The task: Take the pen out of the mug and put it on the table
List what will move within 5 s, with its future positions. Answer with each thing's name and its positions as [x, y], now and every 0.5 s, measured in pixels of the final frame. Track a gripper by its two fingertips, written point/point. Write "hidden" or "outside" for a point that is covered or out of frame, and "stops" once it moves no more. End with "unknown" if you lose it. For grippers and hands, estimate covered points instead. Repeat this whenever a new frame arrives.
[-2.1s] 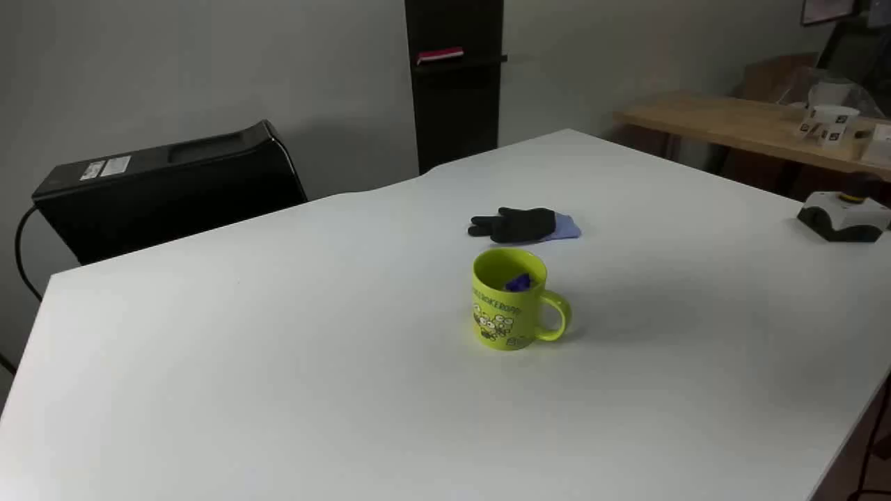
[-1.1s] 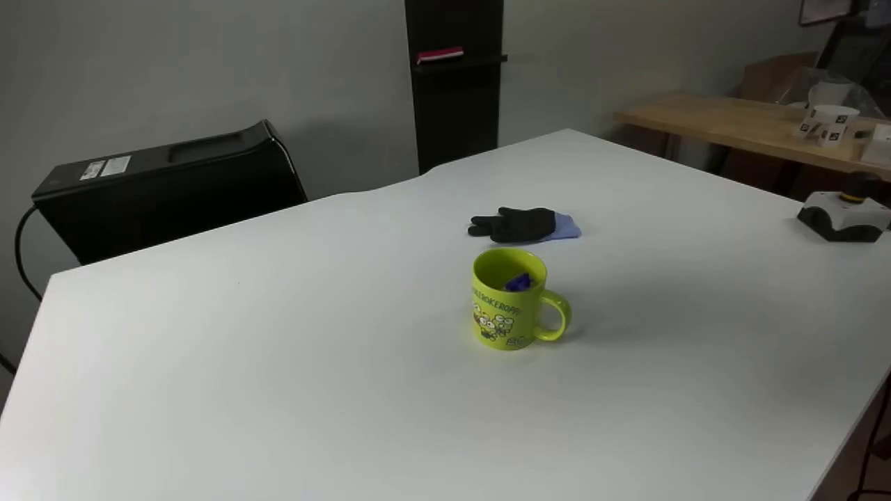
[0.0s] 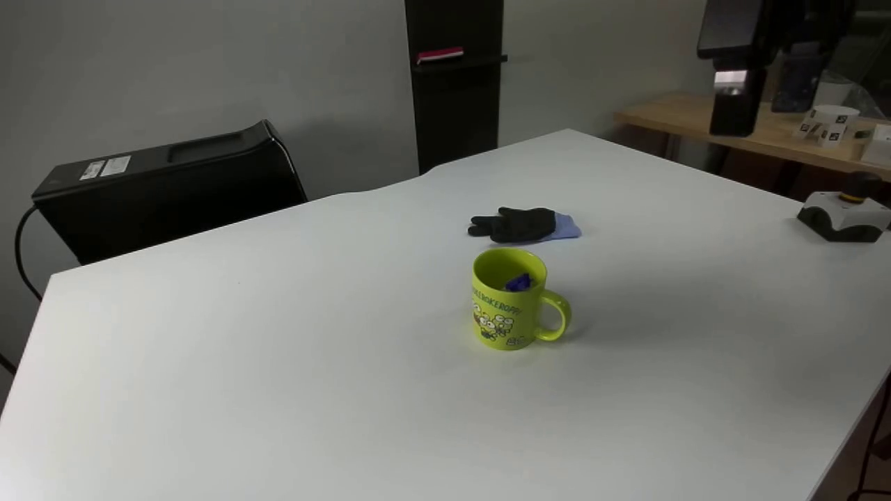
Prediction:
gripper: [783, 111]/[729, 133] [696, 135]/[638, 156] [639, 151]/[579, 173] [602, 188]/[537, 213] [600, 195]/[535, 222] [600, 196]/[536, 223] [605, 215]/[548, 253] [593, 227]/[537, 265] [571, 241]/[514, 278] [558, 262]/[501, 302] [556, 245]/[500, 283]

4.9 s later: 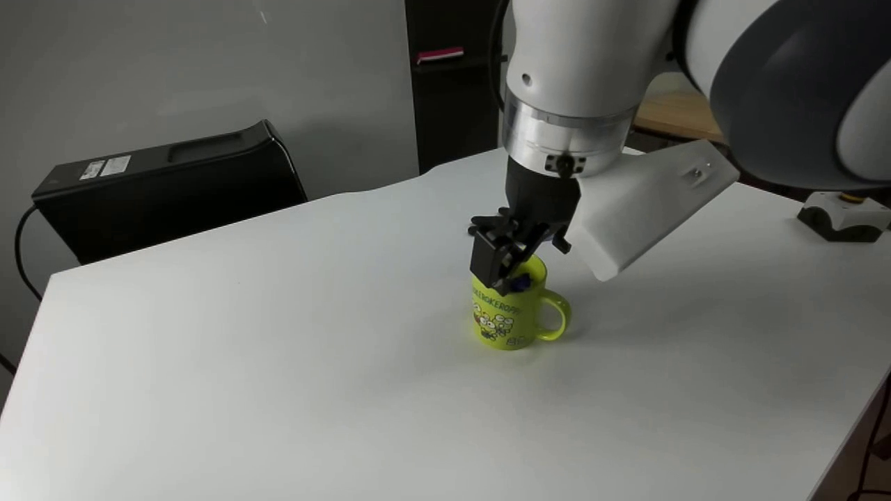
gripper: [555, 249]/[499, 288] [556, 244]/[501, 283] [557, 243]/[501, 283] [544, 232]/[486, 271] [542, 236]/[481, 272] [541, 245]/[477, 280] [544, 249]/[480, 284] [544, 251]/[480, 286] [543, 253]/[478, 289] [550, 253]/[484, 286] [560, 254]/[491, 284]

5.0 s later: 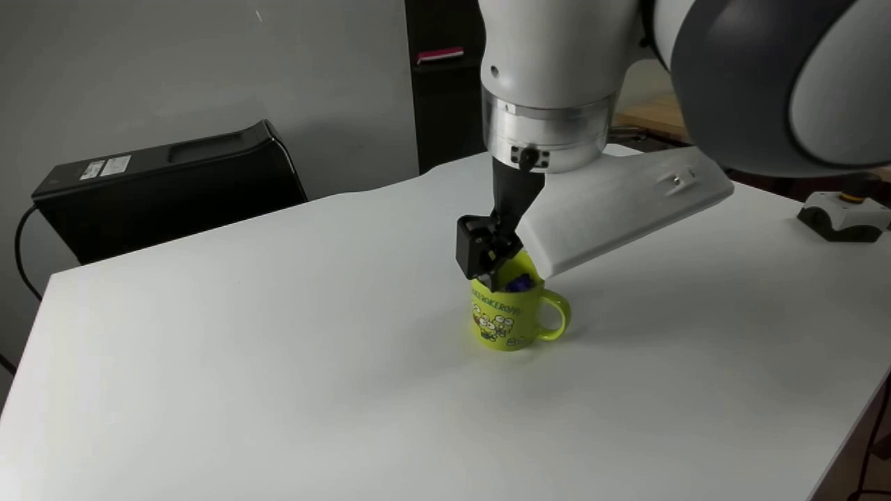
white pen with blue cap: [508, 299] [509, 297] [510, 281] [512, 244] [513, 206] [503, 174] [467, 193] [441, 235] hidden hidden [466, 362]
lime green mug: [517, 299] [517, 298] [517, 293] [515, 280] [513, 268] [512, 264] [512, 264] [512, 264] [512, 264] hidden hidden
gripper: [560, 254]/[491, 284] [556, 263]/[493, 291] [536, 277]/[509, 290] [532, 273]/[516, 281] [522, 210]/[506, 217] [518, 159]/[501, 166] [476, 174]/[459, 182] [454, 259]/[438, 270] [450, 302]/[433, 316] [470, 340]/[454, 353] [490, 377]/[475, 390]

